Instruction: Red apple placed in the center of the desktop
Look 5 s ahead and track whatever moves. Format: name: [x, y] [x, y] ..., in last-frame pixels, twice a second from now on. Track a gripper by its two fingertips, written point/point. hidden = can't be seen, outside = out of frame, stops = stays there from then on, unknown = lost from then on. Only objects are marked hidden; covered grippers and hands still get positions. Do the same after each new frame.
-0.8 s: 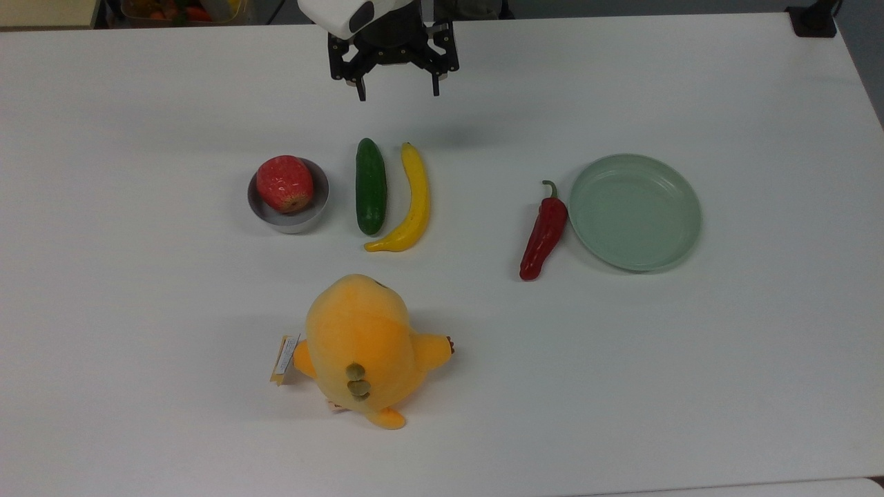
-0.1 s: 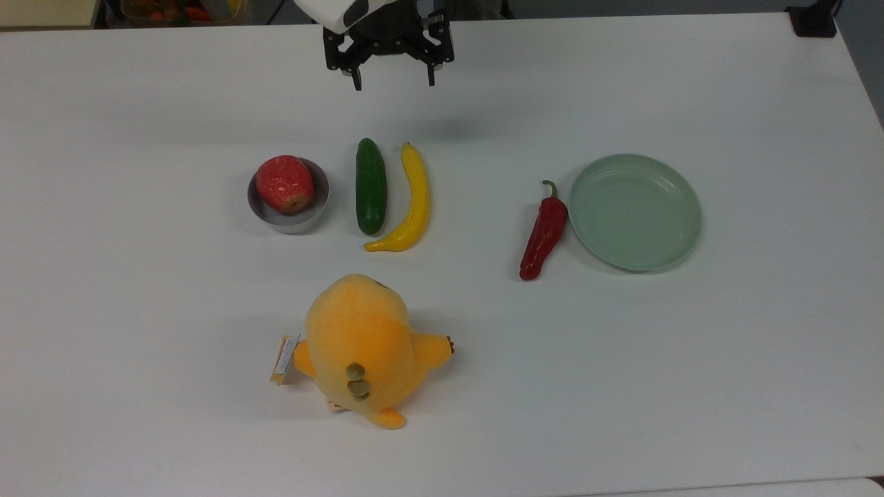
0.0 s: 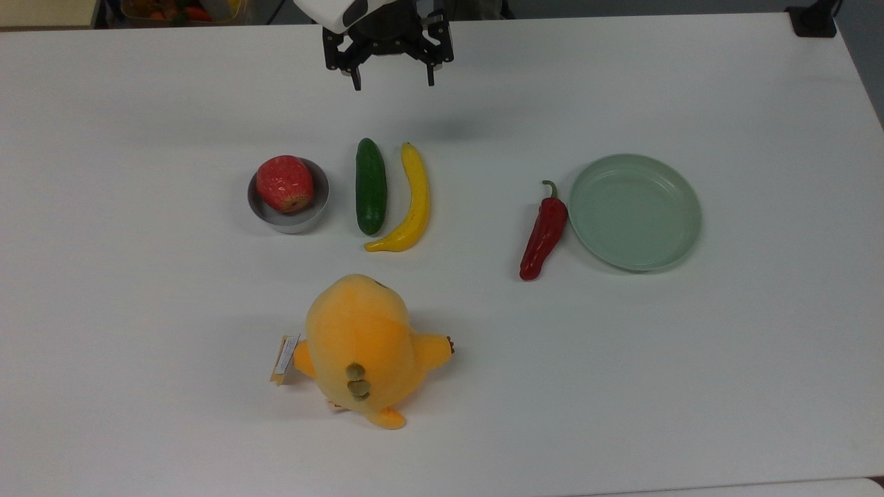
red apple: [285, 184] [285, 184] [285, 184] [285, 184] [285, 184] [285, 184] [284, 185] [281, 190] [282, 192] [304, 177] [378, 159]
gripper: [360, 87]/[427, 82] [356, 86]/[424, 82] [314, 88]/[382, 88] [268, 109]/[337, 102] [240, 145]/[306, 127] [238, 169]/[297, 146] [256, 183]/[311, 157] [258, 189]/[297, 170] [259, 189]/[298, 172] [275, 174]/[315, 156] [327, 146]/[371, 131]

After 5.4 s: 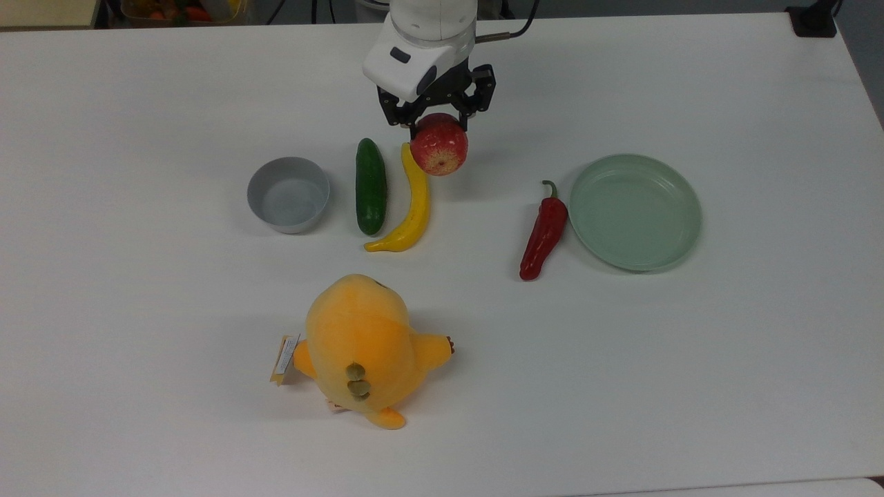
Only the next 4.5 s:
red apple: [439, 144] [460, 159] [479, 184] [484, 189] [500, 194] stops
gripper: [416, 135]/[461, 127] [454, 152]/[497, 148] [463, 171]/[505, 169] [464, 177]/[505, 175] [453, 180]/[514, 177] [432, 173]/[498, 172] [346, 113]/[416, 118] [289, 75]/[359, 82] [300, 80]/[372, 87] [301, 82]/[373, 89]

